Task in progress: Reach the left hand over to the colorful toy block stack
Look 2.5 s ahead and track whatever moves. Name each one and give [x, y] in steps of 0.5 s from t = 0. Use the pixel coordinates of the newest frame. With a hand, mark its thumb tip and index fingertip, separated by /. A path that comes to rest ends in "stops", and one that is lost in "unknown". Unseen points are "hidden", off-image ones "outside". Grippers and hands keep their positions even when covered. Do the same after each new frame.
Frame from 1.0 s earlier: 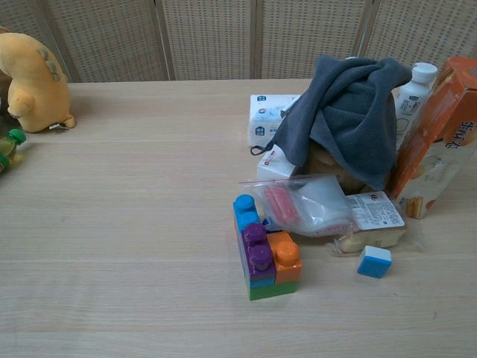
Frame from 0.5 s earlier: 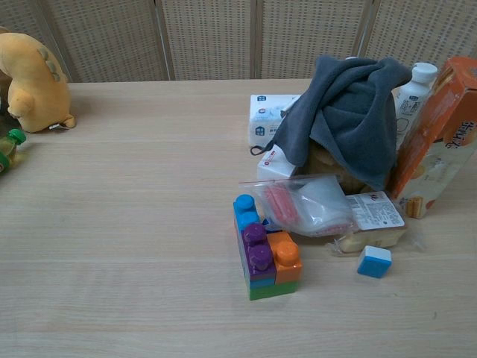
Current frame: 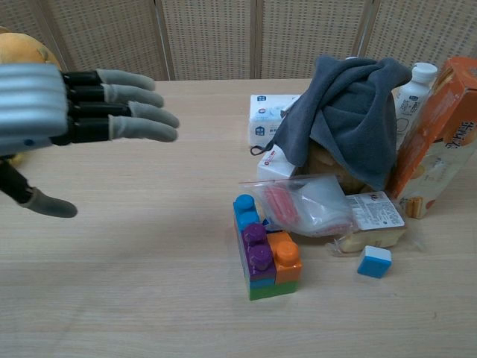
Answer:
colorful toy block stack: [265, 250] [265, 250] [265, 250] [265, 250] [267, 240] [244, 131]
clear plastic bag of zip bags: [305, 206] [305, 206] [305, 206] [305, 206] [306, 207] [291, 217]
five-fingered robot hand: [75, 212]/[176, 135] [171, 237]/[286, 195] [228, 263]/[343, 240] [243, 272]/[315, 263] [247, 266]/[305, 256] [218, 160]/[283, 124]

